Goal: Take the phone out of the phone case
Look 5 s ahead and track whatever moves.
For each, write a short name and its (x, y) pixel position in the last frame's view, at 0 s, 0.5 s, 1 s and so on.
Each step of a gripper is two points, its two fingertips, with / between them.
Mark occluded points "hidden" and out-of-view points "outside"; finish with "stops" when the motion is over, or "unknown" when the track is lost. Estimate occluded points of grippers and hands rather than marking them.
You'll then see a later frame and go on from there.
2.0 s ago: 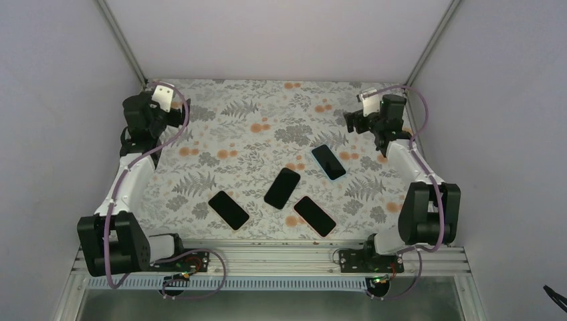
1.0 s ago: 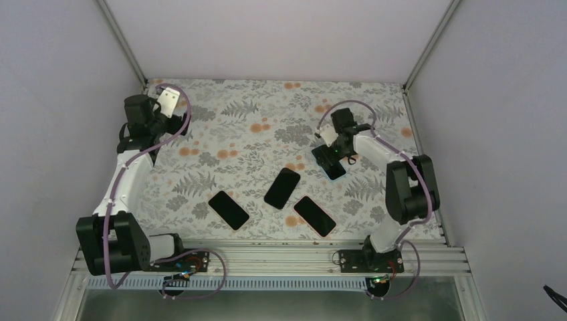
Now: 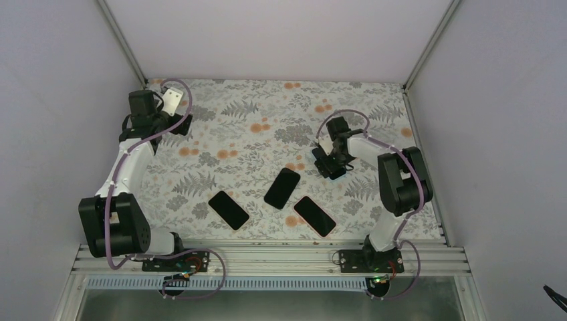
black phone: (329, 163) (327, 164) (322, 162) (312, 155) (285, 141) (269, 141) (269, 145) (268, 147) (270, 150) stops
light blue phone case: (329, 163) (327, 164) (322, 162) (312, 155) (285, 141) (269, 141) (269, 145) (268, 147) (270, 150) stops
robot's left gripper: (164, 104)/(191, 116) (165, 103)/(192, 115) (178, 106)/(202, 119) (238, 112)/(250, 125) (254, 126)/(263, 131) (259, 130)/(264, 131) (262, 136)/(263, 136) (255, 138)/(255, 139) (261, 145)/(260, 147) (262, 146)/(262, 148) (267, 149)/(266, 151)
robot's right gripper: (321, 173)/(341, 160) (318, 171)/(338, 158) (318, 170)/(333, 160) (311, 165)/(325, 152) (281, 144)/(293, 127) (266, 145)/(277, 126) (266, 150)/(279, 124) (293, 166)/(300, 142) (289, 169)/(294, 148) (293, 167)/(297, 147) (297, 164)/(301, 145)

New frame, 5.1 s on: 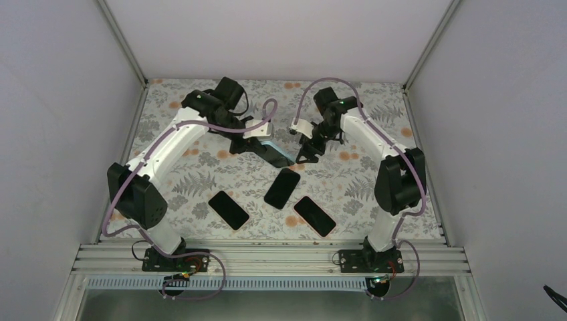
black phone: (272, 153) (275, 170) (273, 160) (275, 157) (274, 153) (275, 153) (277, 151) (281, 151) (277, 144) (286, 130) (291, 101)
light blue phone case: (272, 153) (275, 170) (273, 160) (275, 157) (274, 153) (275, 153) (277, 151) (281, 150) (277, 144) (286, 130) (293, 101)
robot's left gripper: (266, 150)/(266, 153) (266, 163)/(265, 165) (266, 152)/(265, 154) (267, 150)/(266, 152) (267, 148)/(266, 150) (267, 147)/(266, 150) (268, 148)/(268, 150) (275, 144)/(274, 146) (269, 136)/(269, 138) (256, 108)/(257, 134) (279, 104)/(291, 133)
robot's right gripper: (298, 161)/(303, 143) (304, 156)/(310, 136) (300, 176)/(303, 155) (297, 172)/(302, 151) (296, 167)/(302, 147) (298, 165)/(303, 145) (298, 159)/(305, 140) (290, 156)/(292, 138) (283, 151)/(283, 149) (294, 136)/(294, 134) (300, 99)/(302, 99)

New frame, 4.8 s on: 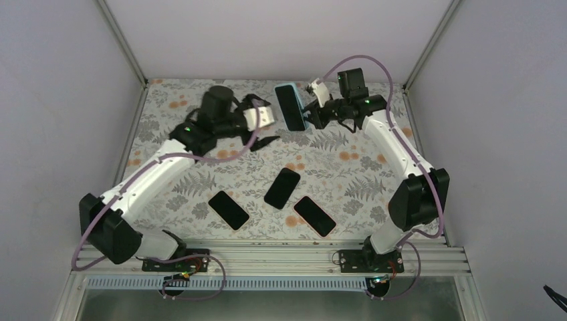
black phone: (290, 107) (293, 89) (295, 79) (297, 77) (299, 75) (299, 74) (298, 74) (293, 72) (297, 81) (288, 98) (252, 132)
light blue phone case: (291, 107) (295, 89) (297, 79) (299, 77) (301, 75) (300, 74) (300, 74) (295, 72) (304, 83) (313, 104) (322, 141)
robot's left gripper: (268, 104)/(277, 135) (283, 96)/(300, 122) (283, 85)/(303, 108) (284, 89)/(305, 110) (280, 85)/(303, 105) (281, 81)/(305, 101) (277, 78)/(300, 91) (285, 82)/(295, 87) (293, 90)/(295, 91) (282, 105)/(283, 106) (230, 145)/(230, 147)
robot's right gripper: (299, 115)/(300, 114) (299, 97)/(300, 97) (301, 92)/(302, 92) (301, 91)/(303, 91) (303, 89)/(305, 88) (302, 89)/(304, 88) (300, 87)/(302, 87) (295, 85)/(297, 84) (304, 92)/(306, 91) (324, 112)/(325, 112) (330, 165)/(332, 165)

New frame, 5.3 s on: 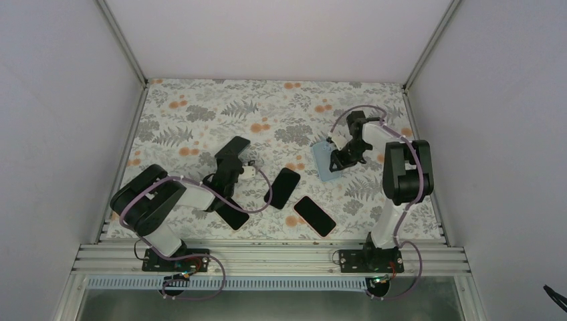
phone with pink case: (315, 216) (315, 216) (315, 216) (315, 216) (318, 214) (321, 210) (319, 208) (317, 203) (293, 157) (283, 148) (276, 151)
robot's left gripper: (230, 149)/(231, 158) (253, 145)/(254, 172) (244, 125)/(253, 151) (237, 124)/(248, 149) (235, 123)/(246, 146) (238, 123)/(249, 146) (239, 124)/(249, 147) (249, 134)/(256, 153) (262, 139)/(266, 149) (266, 144)/(268, 146) (261, 149)/(261, 150)
robot's right gripper: (331, 171)/(337, 169) (326, 181)/(345, 163) (308, 220)/(319, 195) (300, 224)/(309, 197) (312, 222)/(320, 195) (323, 222)/(333, 197) (323, 224)/(328, 199) (320, 211)/(324, 193) (290, 163)/(299, 142) (280, 155)/(289, 135) (285, 167)/(295, 139)

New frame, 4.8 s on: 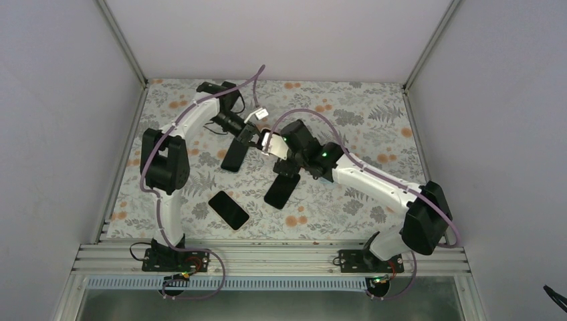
phone with pink case: (282, 146) (269, 158) (268, 162) (270, 166) (271, 163) (271, 162) (273, 162) (275, 176) (275, 167) (277, 161) (276, 161)
robot's left gripper: (267, 146)/(267, 147) (253, 155)/(253, 156) (254, 160)/(254, 162) (256, 163)/(256, 165) (257, 159)/(257, 161) (259, 160)/(259, 162) (260, 159)/(260, 161) (261, 172)/(261, 174) (261, 163)/(260, 165) (264, 159)/(263, 161) (263, 158)/(262, 160)
robot's right gripper: (277, 162)/(288, 134) (293, 171)/(301, 145) (293, 172)/(299, 149) (294, 171)/(298, 150) (297, 179)/(299, 159) (295, 177)/(297, 158) (298, 169)/(299, 154) (299, 155)/(300, 139) (307, 172)/(308, 153) (303, 172)/(304, 154) (302, 171)/(303, 154)

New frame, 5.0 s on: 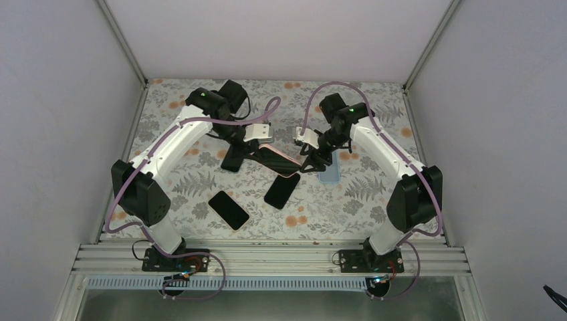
phone with pink case: (276, 160) (278, 159) (280, 158) (281, 165) (274, 153) (291, 111) (290, 82) (290, 76) (291, 74) (290, 69) (284, 66)
robot's left gripper: (263, 158)/(262, 160) (262, 157)/(262, 160) (265, 158)/(265, 161) (269, 160)/(268, 162) (268, 140)/(268, 146) (257, 109)/(262, 138) (282, 94)/(296, 123) (282, 86)/(301, 110) (278, 83)/(298, 104) (271, 82)/(288, 95) (275, 77)/(283, 82)
robot's right gripper: (302, 171)/(303, 154) (302, 169)/(303, 152) (300, 163)/(303, 147) (287, 166)/(288, 152) (282, 156)/(283, 154) (298, 119)/(299, 118) (293, 92)/(295, 92) (292, 91)/(294, 90) (294, 90)/(296, 90) (289, 87)/(291, 86) (284, 80)/(286, 80)

